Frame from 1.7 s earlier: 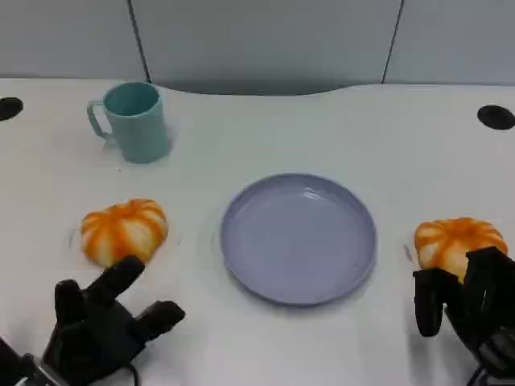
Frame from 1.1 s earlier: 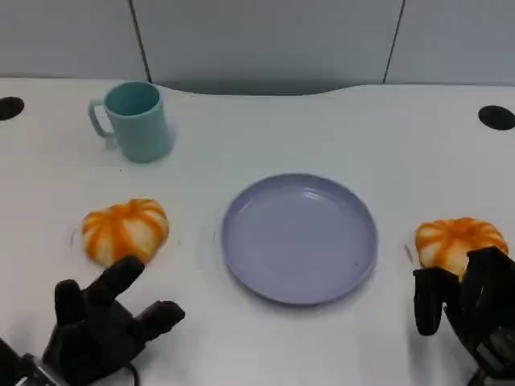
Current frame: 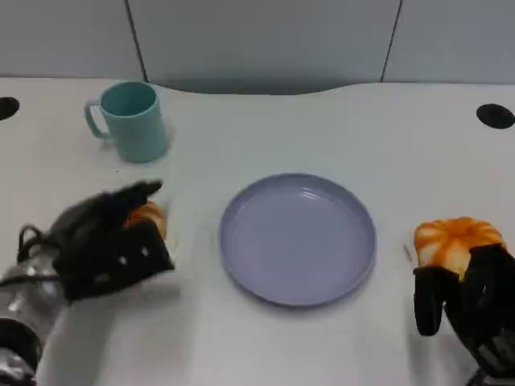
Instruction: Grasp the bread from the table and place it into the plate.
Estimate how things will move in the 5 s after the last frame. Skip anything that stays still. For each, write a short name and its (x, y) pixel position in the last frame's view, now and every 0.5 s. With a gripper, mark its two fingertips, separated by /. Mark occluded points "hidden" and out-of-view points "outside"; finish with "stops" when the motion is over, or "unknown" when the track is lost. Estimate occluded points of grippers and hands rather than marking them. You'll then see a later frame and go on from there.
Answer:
orange striped bread roll: (126, 233) (123, 250) (120, 267) (122, 267) (125, 268) (125, 267) (123, 266) stops
left gripper: (129, 249)/(158, 185) (178, 168)/(195, 120) (227, 86)/(232, 55) (181, 147)/(196, 94) (136, 209)/(160, 133) (110, 252)/(132, 167) (113, 269)/(115, 194) (119, 253)/(126, 212) (141, 180)/(146, 152) (136, 200)/(138, 161) (123, 246)/(122, 192)
right gripper: (427, 330)/(477, 252) (424, 328)/(471, 250) (420, 326)/(464, 248) (420, 329)/(462, 251) (419, 331)/(459, 254) (422, 337)/(458, 260) (430, 347)/(459, 269) (428, 345)/(458, 272) (427, 342)/(456, 271) (428, 342)/(457, 272) (431, 343)/(460, 274)

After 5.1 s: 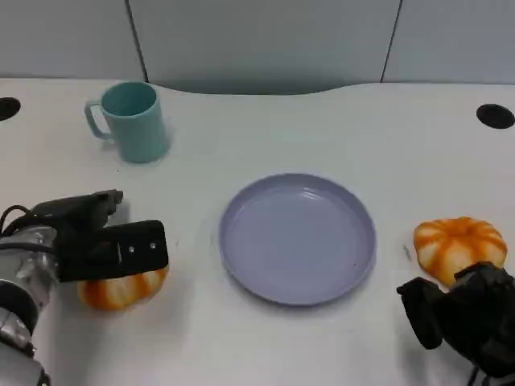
orange striped bread roll: (122, 270) (125, 271) (125, 271) (122, 270) (121, 270) (121, 271) (125, 268) (117, 257) (108, 236) (131, 186) (222, 175)
left gripper: (121, 256)/(118, 198) (126, 260)/(124, 209) (130, 263)/(130, 217) (133, 264)/(138, 221) (138, 247)/(147, 209) (144, 202)/(159, 176) (121, 265)/(154, 204) (117, 287)/(144, 223) (132, 258)/(139, 217) (155, 212)/(165, 174) (234, 203)/(251, 165)
right gripper: (431, 343)/(460, 274) (426, 344)/(454, 274) (423, 344)/(450, 272) (424, 341)/(449, 265) (423, 338)/(447, 260) (421, 334)/(445, 258) (420, 331)/(444, 257) (419, 331)/(443, 256) (419, 330)/(443, 255) (416, 325)/(442, 252) (401, 321)/(428, 243)

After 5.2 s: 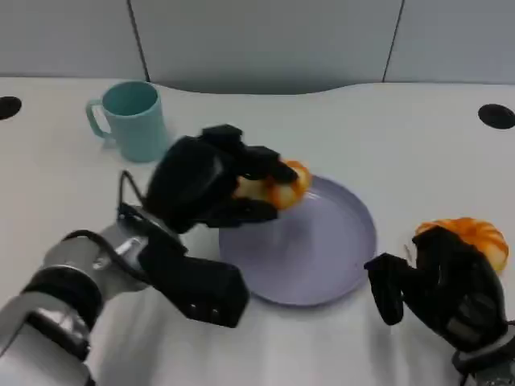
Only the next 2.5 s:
orange striped bread roll: (266, 184) (291, 248) (291, 258) (293, 257) (299, 255) (299, 255)
left gripper: (274, 212)/(294, 175) (289, 249)/(319, 175) (249, 217)/(291, 138) (96, 217)/(181, 180) (47, 272)/(138, 219) (47, 269)/(138, 219)
right gripper: (393, 320)/(420, 238) (387, 313)/(414, 227) (383, 314)/(408, 227) (383, 317)/(407, 229) (412, 318)/(436, 230) (406, 318)/(429, 228)

